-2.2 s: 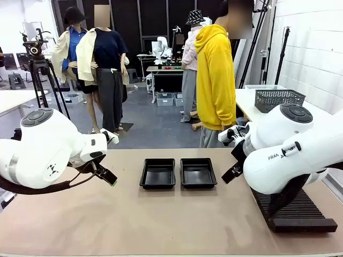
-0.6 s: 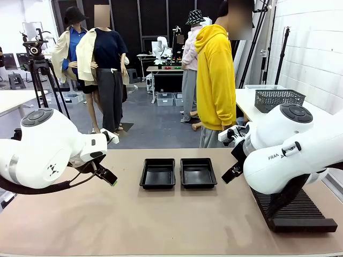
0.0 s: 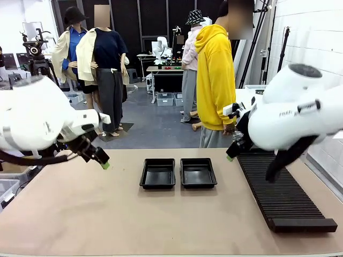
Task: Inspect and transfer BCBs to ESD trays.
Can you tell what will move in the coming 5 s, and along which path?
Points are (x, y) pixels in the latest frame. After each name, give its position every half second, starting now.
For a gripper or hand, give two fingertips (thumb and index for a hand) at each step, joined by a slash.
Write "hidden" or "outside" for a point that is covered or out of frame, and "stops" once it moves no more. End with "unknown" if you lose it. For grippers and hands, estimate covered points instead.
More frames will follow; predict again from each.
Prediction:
green circuit board: hidden hidden hidden hidden hidden (262, 85) (240, 81) (235, 88) (242, 104) (254, 137) (265, 164)
hand on the left: (234, 131)/(232, 134) (249, 119)/(250, 122) (264, 107)/(268, 110) (274, 100)/(280, 103) (275, 95)/(280, 98) (263, 82)/(266, 85) (240, 78)/(243, 83) (234, 88)/(238, 92) (242, 102)/(246, 107) (252, 132)/(258, 137) (261, 155)/(268, 161)
hand on the right: outside outside outside outside outside outside (240, 76)/(244, 80) (236, 85)/(239, 90) (237, 92)/(241, 98) (237, 101)/(240, 106) (237, 108)/(240, 113)
robot's left gripper: (106, 169)/(89, 161) (93, 134)/(79, 139) (72, 122)/(65, 134) (42, 125)/(38, 141) (34, 122)/(33, 140) (30, 122)/(31, 141) stops
robot's right gripper: (246, 149)/(229, 159) (251, 135)/(235, 135) (272, 126)/(262, 114) (297, 136)/(294, 120) (313, 147)/(319, 131) (316, 143)/(328, 127) (315, 136)/(326, 121) stops

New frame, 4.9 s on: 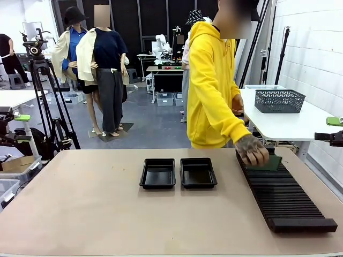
green circuit board: (264, 163) (269, 168) (274, 173) (278, 177) stops
hand on the left: (260, 155)/(267, 161) (265, 155)/(272, 161) (269, 156)/(278, 162) (265, 153)/(274, 159) (230, 138)/(231, 143) (250, 113)/(251, 116) (278, 92)/(281, 94) (282, 100)/(287, 103) (282, 100)/(287, 103) (283, 95)/(287, 98) (273, 77)/(274, 82)
hand on the right: (237, 109)/(240, 113) (236, 108)/(240, 112) (235, 106)/(239, 111) (236, 105)/(240, 109) (240, 100)/(242, 105) outside outside outside outside outside outside
robot's right gripper: (315, 137)/(326, 122) (315, 137)/(326, 122) (315, 137)/(326, 122) (315, 137)/(326, 122) (315, 137)/(326, 122) (315, 137)/(326, 122) (315, 137)/(326, 122) (315, 136)/(326, 121) (322, 133)/(333, 118) (327, 127)/(331, 111) (324, 132)/(314, 123)

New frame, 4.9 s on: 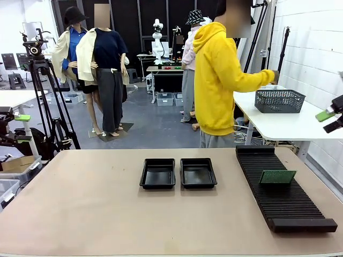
green circuit board: hidden (256, 78) (250, 82) (252, 109) (259, 144) (263, 156) stops
hand on the left: (277, 78)/(277, 83) (259, 77)/(262, 80) (255, 80)/(257, 83) (256, 106)/(259, 112) (260, 139)/(264, 146) (265, 150)/(269, 157) (265, 151)/(269, 158) (263, 125)/(272, 128) (232, 132)/(234, 136) (223, 132)/(221, 137) (248, 112)/(246, 118)
hand on the right: outside (252, 76)/(256, 79) (251, 79)/(257, 81) (245, 96)/(250, 101) (242, 102)/(241, 107) (241, 104)/(240, 110) (241, 104)/(239, 110) (243, 99)/(241, 104) (242, 93)/(241, 99) (240, 90)/(240, 95) (243, 88)/(243, 93)
robot's right gripper: (325, 131)/(317, 119) (324, 137)/(309, 134) (326, 140)/(314, 145) (315, 144)/(311, 153) (318, 142)/(312, 151) outside/(334, 162) outside/(339, 159) outside/(338, 159) outside/(338, 159) outside/(338, 159) outside/(338, 148)

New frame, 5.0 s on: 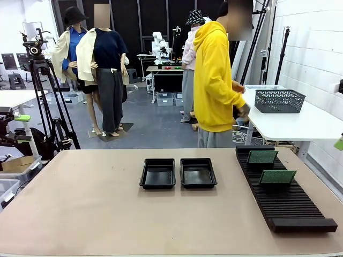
green circuit board: hidden hidden hidden hidden hidden hidden hidden hidden hidden (272, 76) (265, 77)
hand on the left: (248, 112)/(246, 118) (253, 101)/(255, 104) (267, 92)/(268, 96) (276, 89)/(278, 93) (279, 96)/(283, 100) (282, 101)/(287, 104) (282, 101)/(287, 105) (280, 102)/(285, 105) (278, 98)/(283, 101) (274, 80)/(278, 83) (266, 77)/(269, 80)
robot's right gripper: outside/(338, 148) (338, 135)/(332, 144) (320, 134)/(317, 145) (305, 135)/(308, 147) (295, 139)/(301, 151) (285, 146)/(292, 159) (281, 148)/(288, 161) (280, 148)/(288, 161) (280, 148)/(288, 161) (279, 150)/(287, 163) (274, 155)/(282, 167)

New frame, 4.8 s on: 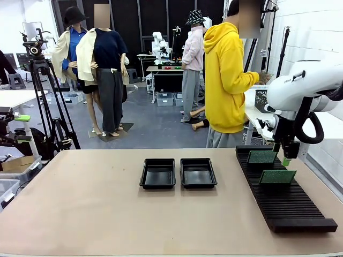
green circuit board: (266, 76) (262, 80) (260, 79) (260, 76) (262, 76) stops
hand on the left: (268, 75)/(271, 79) (263, 80)/(266, 83) (262, 79)/(264, 82) (265, 77)/(269, 82) (268, 76)/(271, 81) stops
robot's right gripper: (276, 152)/(284, 165) (273, 160)/(280, 173) (275, 161)/(281, 175) (275, 161)/(281, 174) (277, 163)/(284, 176) (278, 161)/(286, 176) (276, 160)/(285, 174) (272, 159)/(282, 173) (272, 163)/(278, 173) (276, 170)/(278, 173) (278, 173)/(278, 173)

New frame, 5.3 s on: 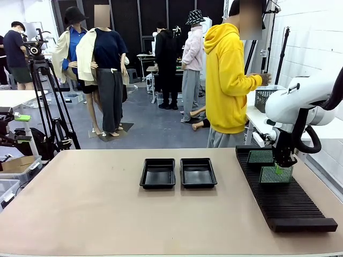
green circuit board: (276, 175) (276, 175) (272, 167) (268, 159) (263, 152) (259, 151) (256, 149) (242, 140) (214, 126) (189, 119) (177, 120)
green circuit board: (263, 76) (266, 66) hidden hidden hidden hidden hidden hidden hidden hidden hidden
hand on the left: (268, 76)/(271, 80) (267, 66)/(270, 69) (267, 68)/(270, 71) (267, 70)/(271, 73) (267, 72)/(271, 75) outside outside outside outside (249, 103)/(247, 109) (235, 126)/(233, 131)
robot's right gripper: (278, 173)/(278, 173) (278, 173)/(278, 173) (276, 166)/(276, 166) (272, 157)/(273, 157) (262, 148)/(263, 148) (258, 147)/(258, 147) (258, 147)/(258, 147) (249, 138)/(249, 138) (215, 125)/(215, 125) (190, 116)/(190, 116) (172, 122)/(172, 122)

